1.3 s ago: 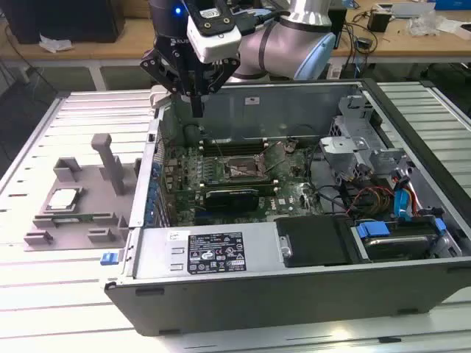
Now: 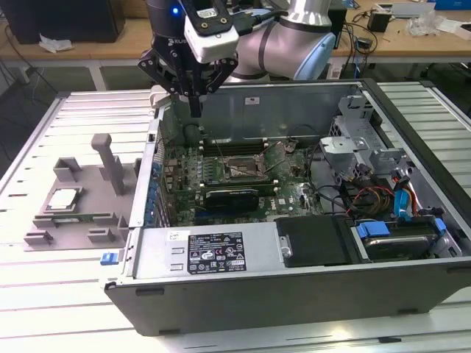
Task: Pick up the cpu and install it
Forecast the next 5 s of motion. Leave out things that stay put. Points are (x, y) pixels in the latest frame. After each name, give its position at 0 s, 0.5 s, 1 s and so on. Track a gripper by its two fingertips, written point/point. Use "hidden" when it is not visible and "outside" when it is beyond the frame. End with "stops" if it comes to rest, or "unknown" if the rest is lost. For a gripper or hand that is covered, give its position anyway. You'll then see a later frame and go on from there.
gripper: (199, 115)/(198, 115) (195, 115)/(195, 115) (188, 115)/(187, 115) (184, 115)/(184, 115) (180, 115)/(180, 115) (177, 115)/(176, 115) (171, 115)/(171, 115) (168, 115)/(167, 115) (165, 115)/(164, 115) (161, 115)/(161, 115) (155, 115)/(155, 115)

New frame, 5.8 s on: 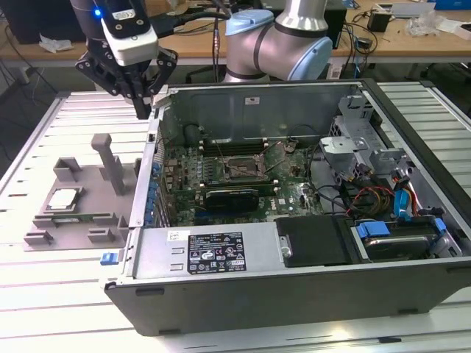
gripper: (146, 116)/(146, 116) (142, 116)/(142, 116) (138, 116)/(137, 116) (134, 116)/(134, 116) (127, 116)/(127, 116) (121, 116)/(120, 116) (112, 116)/(112, 116) (101, 116)/(101, 116) (86, 117)/(86, 117) (74, 122)/(74, 122) (60, 125)/(60, 125)

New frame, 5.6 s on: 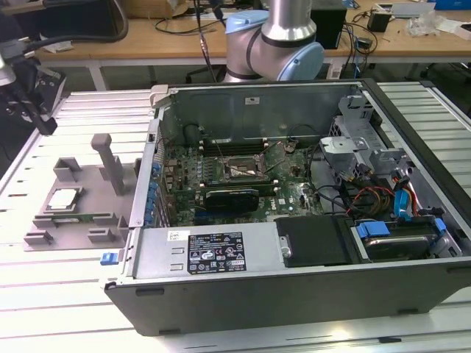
gripper: (50, 129)/(49, 129) (47, 134)/(46, 134) (44, 140)/(44, 140) (44, 140)/(44, 140) (44, 141)/(44, 141) (44, 140)/(44, 141) (44, 141)/(44, 141) (44, 141)/(44, 141) (44, 142)/(44, 142) (46, 148)/(45, 148) (46, 151)/(46, 151)

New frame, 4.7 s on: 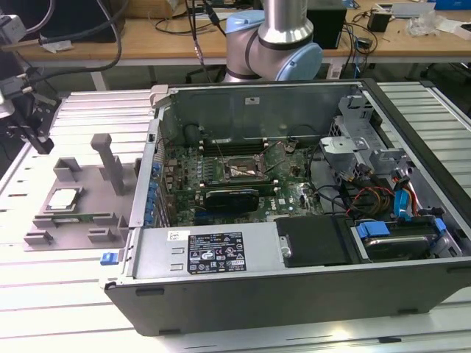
gripper: (46, 149)/(46, 149) (46, 153)/(46, 153) (47, 156)/(47, 156) (47, 159)/(47, 159) (46, 162)/(46, 162) (49, 170)/(48, 170) (52, 176)/(52, 176) (54, 181)/(54, 181) (54, 187)/(54, 187) (56, 192)/(55, 192) (58, 196)/(57, 196)

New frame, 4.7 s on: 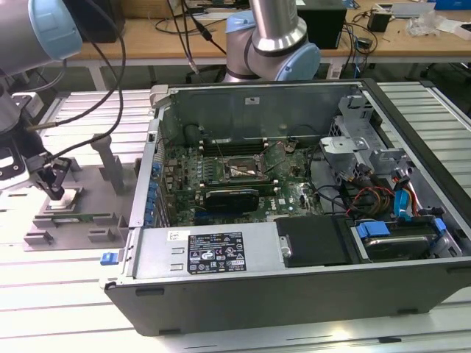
gripper: (57, 194)/(56, 194) (58, 196)/(57, 196) (60, 196)/(56, 196) (67, 195)/(47, 195) (69, 195)/(46, 196) (71, 196)/(48, 197) (71, 196)/(49, 196) (72, 196)/(48, 196) (73, 196)/(46, 196) stops

